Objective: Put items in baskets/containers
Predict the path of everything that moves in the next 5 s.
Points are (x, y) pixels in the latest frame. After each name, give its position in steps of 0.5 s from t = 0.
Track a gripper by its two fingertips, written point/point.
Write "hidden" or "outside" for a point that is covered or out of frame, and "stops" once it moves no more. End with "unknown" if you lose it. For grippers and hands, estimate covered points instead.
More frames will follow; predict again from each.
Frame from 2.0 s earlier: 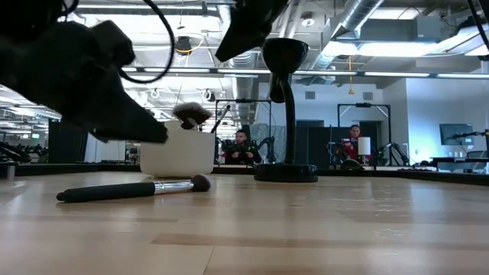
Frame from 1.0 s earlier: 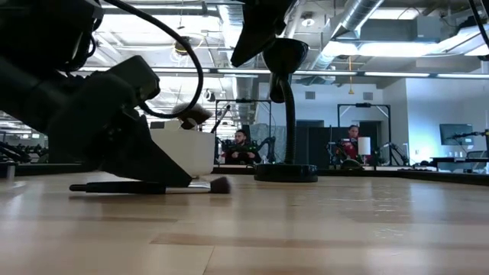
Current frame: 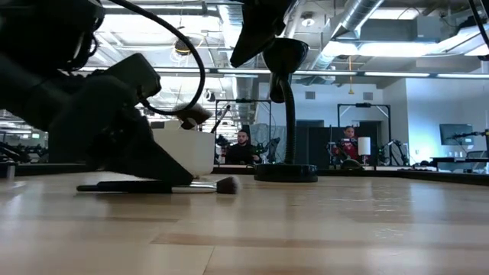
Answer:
thick black makeup brush with round bristles: (158, 187) (159, 186) (157, 186) (156, 186) (149, 62) (131, 48) (130, 38) (129, 27) (128, 26) (130, 26) (141, 31)
robot's left gripper: (180, 192)/(180, 193) (185, 166)/(184, 167) (175, 190)/(173, 195) (174, 194)/(174, 195) (167, 59)/(167, 57) (146, 45)/(145, 42) (146, 35)/(145, 32) (145, 20)/(143, 16) (145, 19)/(143, 16) (146, 20)/(144, 17) (157, 24)/(156, 21)
robot's right gripper: (233, 63)/(234, 66) (236, 48)/(236, 52) (240, 52)/(239, 55) (238, 49)/(237, 53) outside (183, 38)/(183, 43) (159, 4)/(159, 12) (158, 7)/(158, 12) (157, 5)/(157, 6) outside/(156, 6) outside/(150, 4)

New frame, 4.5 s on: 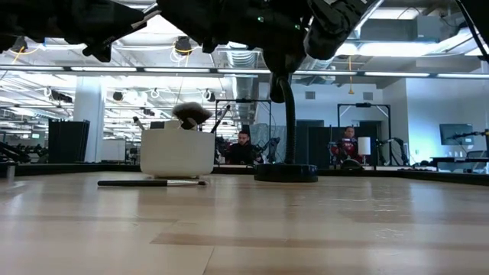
thick black makeup brush with round bristles: (130, 26) (141, 31) (160, 44) (180, 56) (180, 99) (176, 133) hidden hidden hidden hidden hidden
thin black makeup brush with small tip: (151, 183) (151, 183) (151, 183) (151, 183) (151, 183) (151, 183) (151, 183) (151, 183) (151, 183) (155, 160) (160, 120)
robot's left gripper: (146, 20)/(144, 17) (157, 24)/(156, 21) (158, 19)/(156, 14) (161, 31)/(159, 21) (163, 31)/(162, 23) (163, 30)/(162, 23) (157, 67)/(152, 59) (163, 139)/(158, 136) (162, 184)/(161, 186) (161, 188)/(161, 189) (180, 111)/(180, 110)
robot's right gripper: outside/(156, 6) outside/(150, 4) outside/(151, 1) (168, 35)/(169, 37) (173, 72)/(174, 73) (169, 102)/(173, 101) (184, 55)/(190, 57) (224, 20)/(228, 25) (219, 63)/(222, 66) outside (245, 65)/(243, 74)

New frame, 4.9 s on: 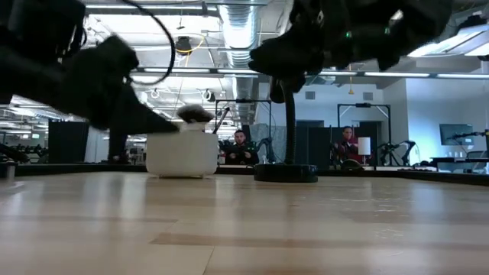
thin black makeup brush with small tip: (159, 130) (166, 81) (165, 83) (165, 84) (167, 84) (176, 80) (179, 61) (176, 110) (173, 119) (166, 143) (166, 143)
robot's left gripper: (176, 133)/(176, 132) (182, 75)/(181, 75) (181, 79)/(181, 78) (181, 79)/(181, 78) (182, 80)/(181, 77) (174, 23)/(173, 14) outside outside outside outside outside
robot's right gripper: (251, 56)/(249, 65) (203, 76)/(203, 86) (197, 67)/(197, 77) (197, 75)/(198, 76) (198, 76)/(198, 77) (192, 67)/(192, 68) (186, 50)/(187, 51) (181, 99)/(182, 99) (180, 100)/(184, 101) (177, 72)/(185, 74) outside

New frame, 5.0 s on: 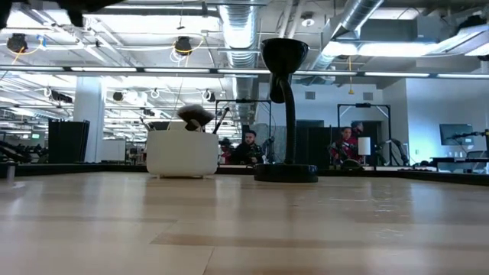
robot's left gripper: outside outside outside outside outside (140, 24)/(140, 24) (137, 19)/(137, 19) outside (131, 32)/(131, 32) (136, 62)/(136, 62) (140, 75)/(140, 75)
robot's right gripper: outside outside (381, 14)/(381, 15) (397, 27)/(397, 27) (407, 37)/(407, 37) (403, 45)/(403, 45) (399, 56)/(399, 56) stops

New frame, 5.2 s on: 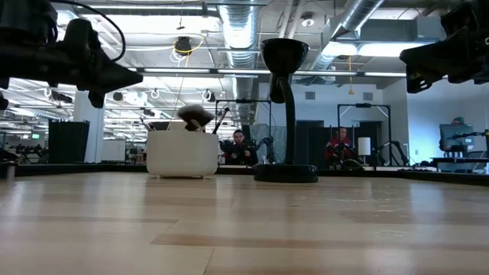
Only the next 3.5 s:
robot's left gripper: (141, 79)/(141, 79) (141, 79)/(141, 79) (138, 64)/(138, 64) (133, 51)/(133, 51) (137, 59)/(137, 59) (141, 71)/(141, 71) (143, 76)/(143, 76) (143, 76)/(143, 76)

